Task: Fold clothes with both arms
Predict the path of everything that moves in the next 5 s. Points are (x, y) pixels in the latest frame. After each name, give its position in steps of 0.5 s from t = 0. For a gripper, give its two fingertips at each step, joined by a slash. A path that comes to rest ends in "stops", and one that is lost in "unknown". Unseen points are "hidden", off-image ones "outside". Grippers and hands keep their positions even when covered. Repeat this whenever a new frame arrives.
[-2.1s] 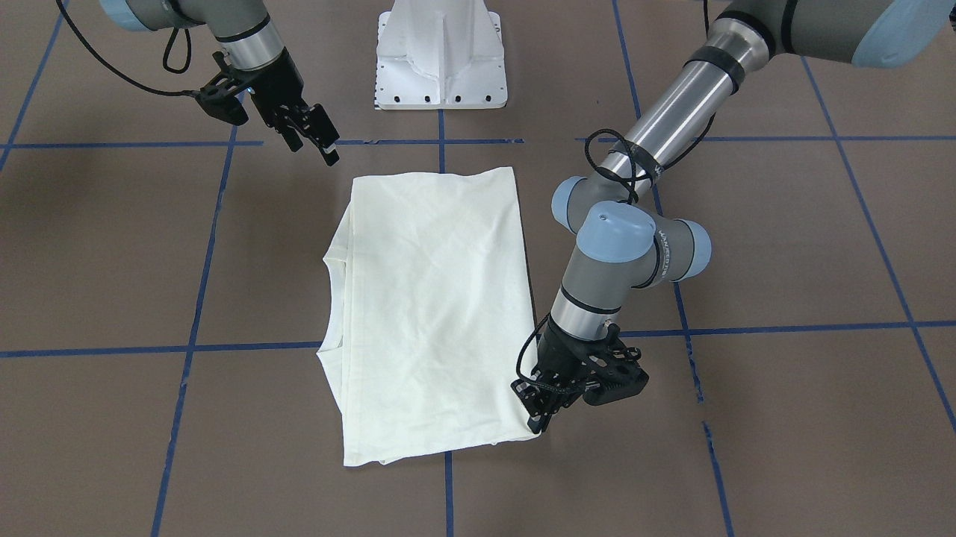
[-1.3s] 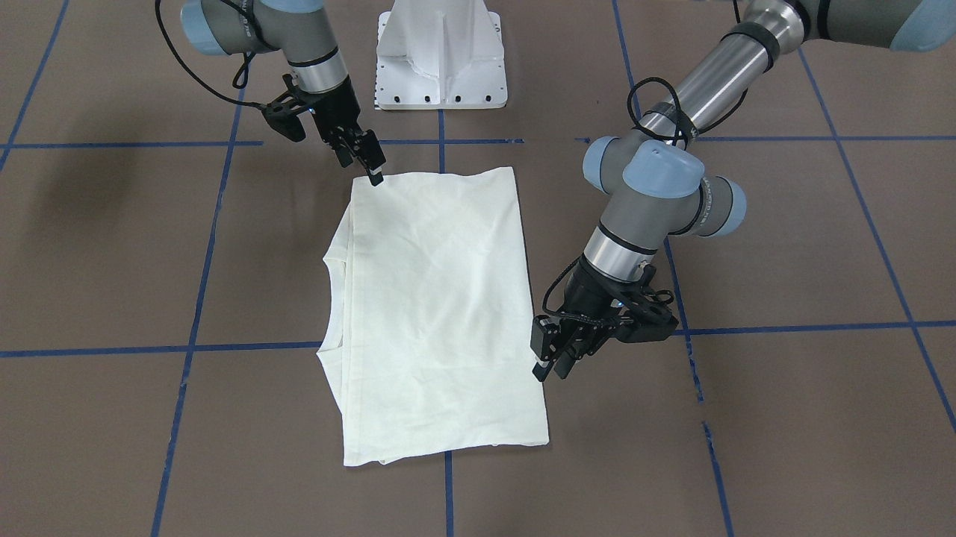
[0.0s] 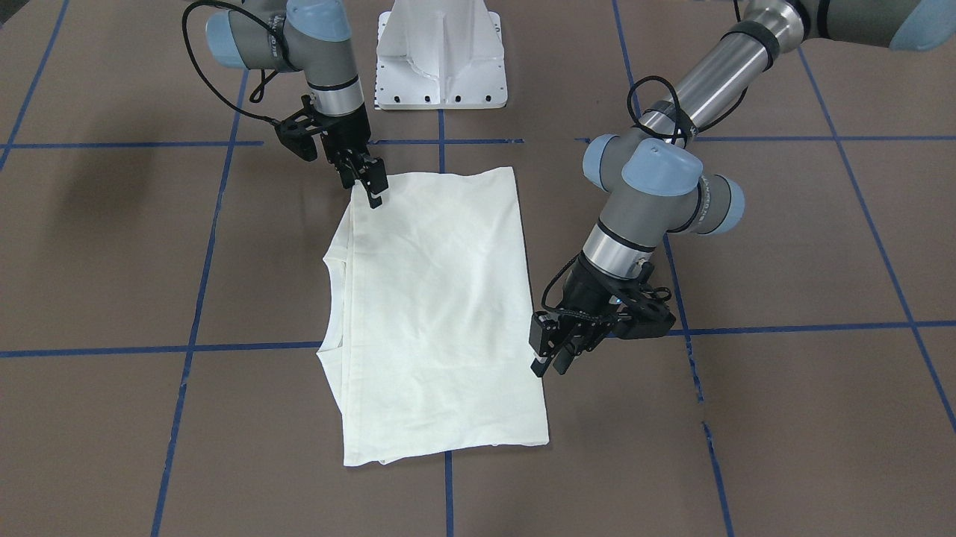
robot's left gripper: (557, 373)/(536, 375) (559, 373)/(539, 375) (563, 373)/(543, 375) (570, 372)/(550, 375) (573, 355)/(553, 356) (550, 263)/(534, 263) (525, 202)/(510, 203) (518, 188)/(503, 190) (519, 184)/(504, 187) (515, 182)/(506, 185) (504, 173)/(503, 173)
robot's right gripper: (376, 207)/(351, 189) (374, 209)/(353, 194) (371, 210)/(354, 198) (364, 207)/(362, 205) (366, 200)/(364, 198) stops

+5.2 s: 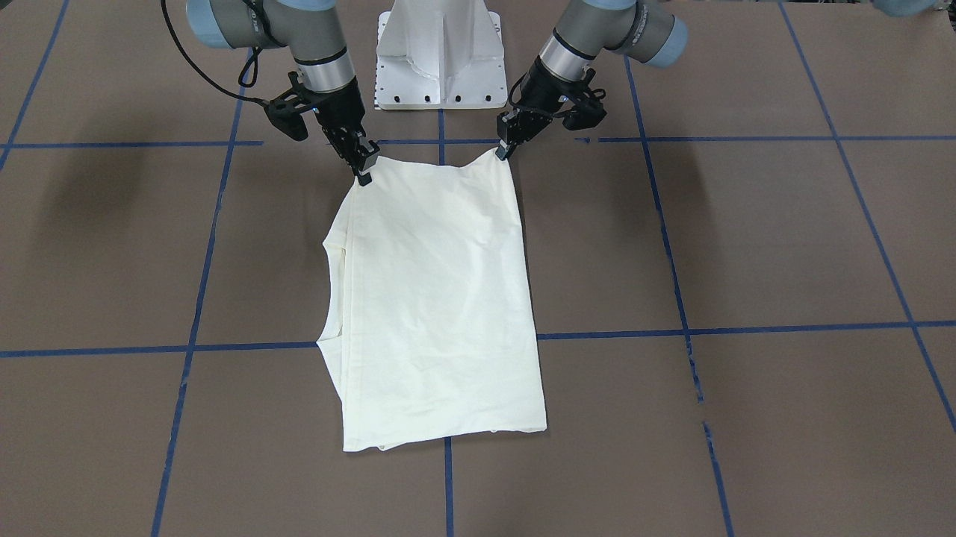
white T-shirt: (432, 304) (423, 270) (417, 254) (417, 272) (417, 290) (413, 304) (409, 315) (410, 319) stops
robot's left gripper: (499, 161)/(499, 161) (487, 109)/(486, 109) (479, 135)/(478, 135) (486, 189)/(485, 190) (492, 246)/(491, 247) (492, 267)/(491, 268) (489, 281)/(488, 282) (483, 305)/(482, 305) (486, 325)/(485, 325) (496, 344)/(491, 345) (503, 369)/(487, 372)
robot's right gripper: (366, 184)/(364, 183) (347, 131)/(345, 130) (345, 161)/(343, 159) (354, 198)/(352, 197) (351, 221)/(349, 219) (341, 246)/(339, 245) (326, 270)/(324, 268) (327, 302)/(325, 300) (328, 317)/(326, 316) (325, 354)/(313, 344) (333, 375)/(309, 355)

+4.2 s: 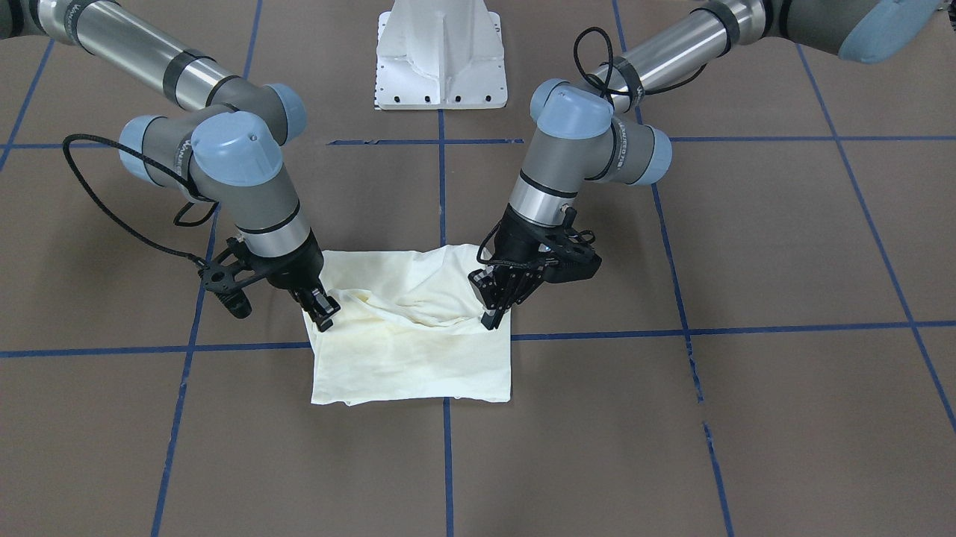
robot's left gripper: (489, 329)/(488, 329) (498, 356)/(489, 357) (505, 372)/(488, 374) (516, 347)/(499, 348) (524, 331)/(508, 332) (527, 331)/(510, 331) (534, 329)/(517, 330) (539, 328)/(522, 329) (543, 328)/(526, 329) stops
robot's right gripper: (326, 329)/(323, 326) (328, 371)/(306, 352) (340, 371)/(315, 351) (365, 367)/(337, 346) (397, 366)/(355, 341) (400, 345)/(347, 340) (400, 344)/(350, 357) (394, 360)/(354, 377) (380, 371)/(343, 390) (379, 368)/(342, 388) (382, 347)/(348, 370)

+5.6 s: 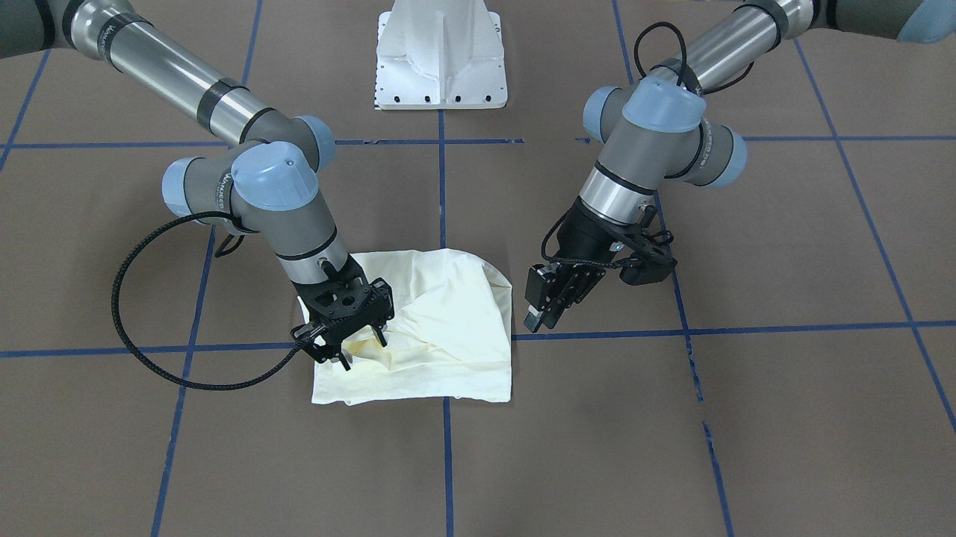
robot's left gripper: (545, 327)/(529, 330) (545, 327)/(529, 330) (546, 303)/(531, 305) (561, 280)/(545, 280) (558, 277)/(542, 277) (560, 278)/(544, 278) (560, 278)/(545, 278) (560, 278)/(544, 277) (553, 284)/(538, 284) (536, 299)/(526, 300) (501, 298)/(501, 298)
robot's right gripper: (381, 345)/(348, 367) (372, 345)/(340, 365) (366, 343)/(330, 351) (342, 356)/(309, 342) (318, 381)/(298, 351) (325, 381)/(311, 347) (342, 372)/(327, 338) (361, 370)/(344, 337) (362, 352)/(355, 339) (344, 358)/(343, 357) (339, 364)/(338, 362)

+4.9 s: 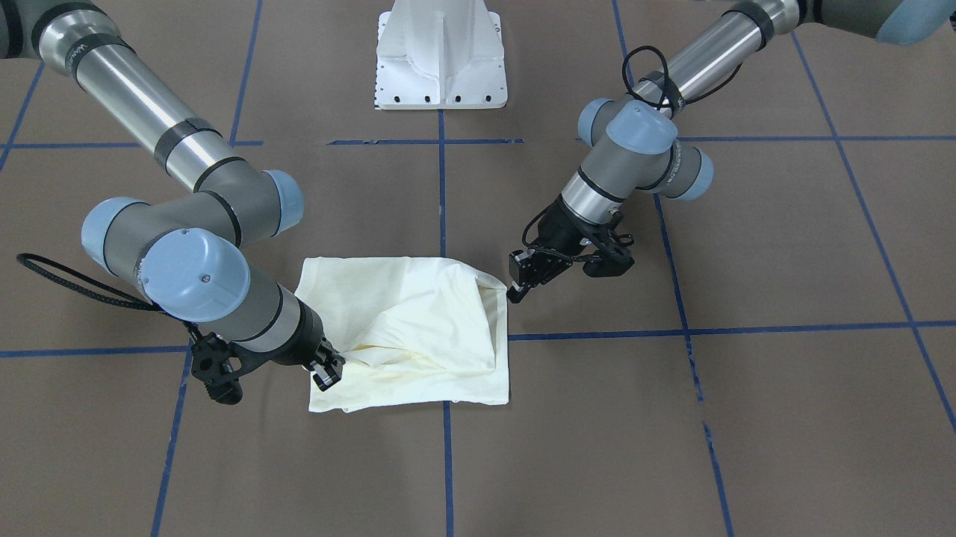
robot's left gripper: (510, 302)/(510, 302) (479, 298)/(479, 298) (478, 280)/(478, 280) (468, 245)/(468, 245) (465, 224)/(465, 224) (496, 250)/(496, 250) (488, 285)/(485, 285) (485, 297)/(475, 298) (482, 301)/(472, 302) (478, 304)/(469, 305) (471, 305)/(471, 305)

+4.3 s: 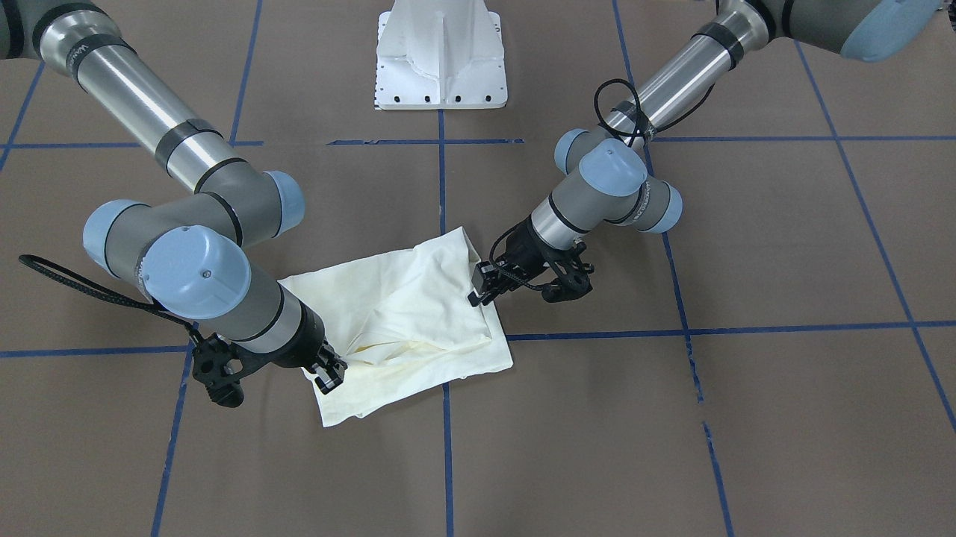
robot's left gripper: (480, 304)/(470, 305) (476, 304)/(467, 305) (472, 311)/(472, 311) (483, 319)/(483, 319) (496, 324)/(496, 324) (501, 328)/(499, 328) (525, 332)/(508, 335) (664, 330)/(645, 327) (869, 328)/(844, 318) outside outside
robot's right gripper: (341, 369)/(340, 367) (340, 369)/(339, 367) (339, 370)/(338, 368) (337, 378)/(337, 377) (339, 384)/(338, 383) (349, 404)/(337, 385) (309, 438)/(276, 395) (153, 431)/(114, 399) outside outside outside

